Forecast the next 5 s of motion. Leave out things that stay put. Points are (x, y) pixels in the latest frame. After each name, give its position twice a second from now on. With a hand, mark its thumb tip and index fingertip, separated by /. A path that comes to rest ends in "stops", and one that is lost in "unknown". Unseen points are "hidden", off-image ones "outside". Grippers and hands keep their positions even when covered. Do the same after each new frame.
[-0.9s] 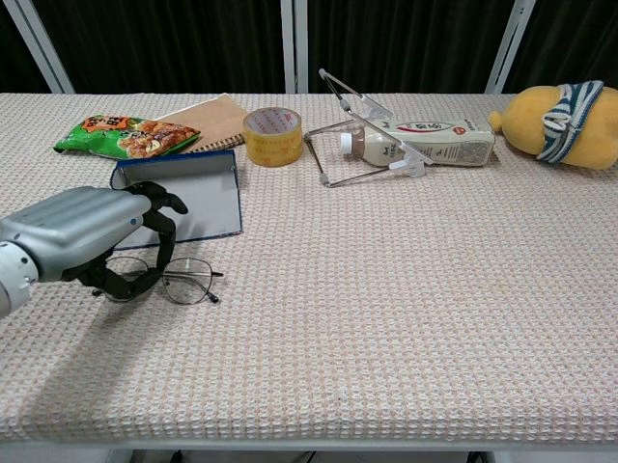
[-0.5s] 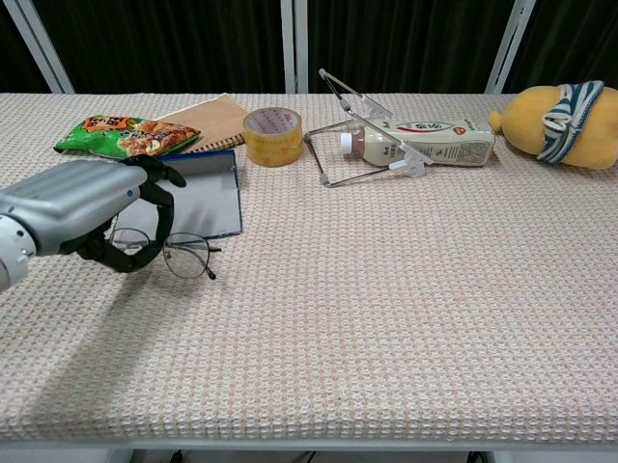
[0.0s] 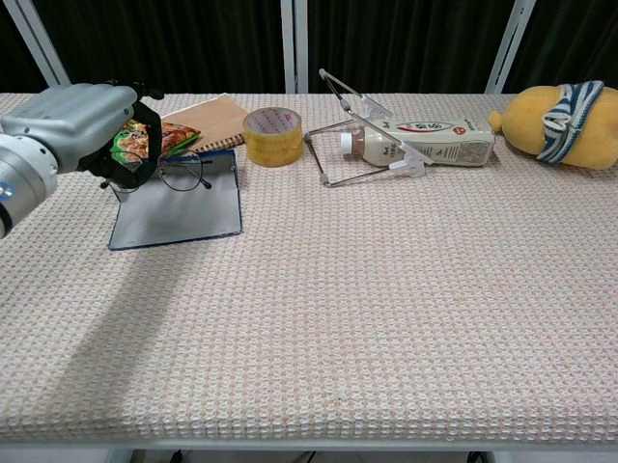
round wire-frame glasses: (156, 171) (163, 185) (169, 184) (174, 183) (175, 183) (172, 182) (167, 176) stops
five-fingered robot hand: (152, 165)/(154, 160) (161, 181)/(164, 175) (169, 178)/(171, 173) (173, 174)/(178, 165) (157, 186)/(164, 176) (166, 198)/(166, 185) (166, 189)/(163, 176) (182, 201)/(174, 181) (180, 233)/(166, 216) (181, 239)/(172, 213) (169, 239)/(173, 209)

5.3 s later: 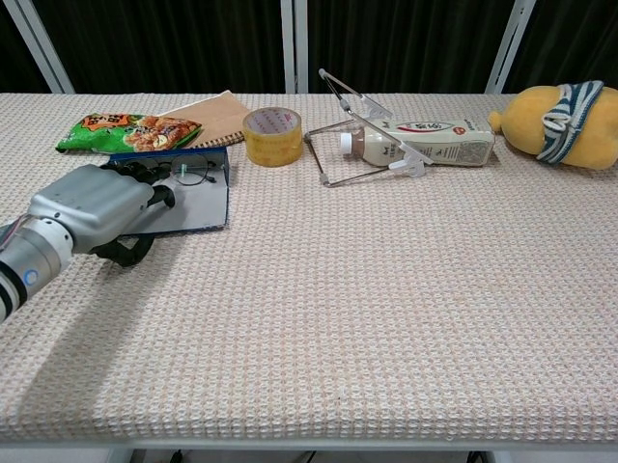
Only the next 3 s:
round wire-frame glasses: (165, 172) (164, 174) (147, 200) (130, 223) hidden hidden hidden
blue folding glasses case: (166, 192) (167, 187) (148, 199) (133, 213) (140, 219) (136, 236) (136, 236)
five-fingered robot hand: (151, 235)/(171, 205) (144, 219)/(158, 203) (113, 197)/(125, 184) (99, 180)/(110, 173) (137, 180)/(152, 164) (125, 191)/(156, 125) (90, 174)/(104, 59)

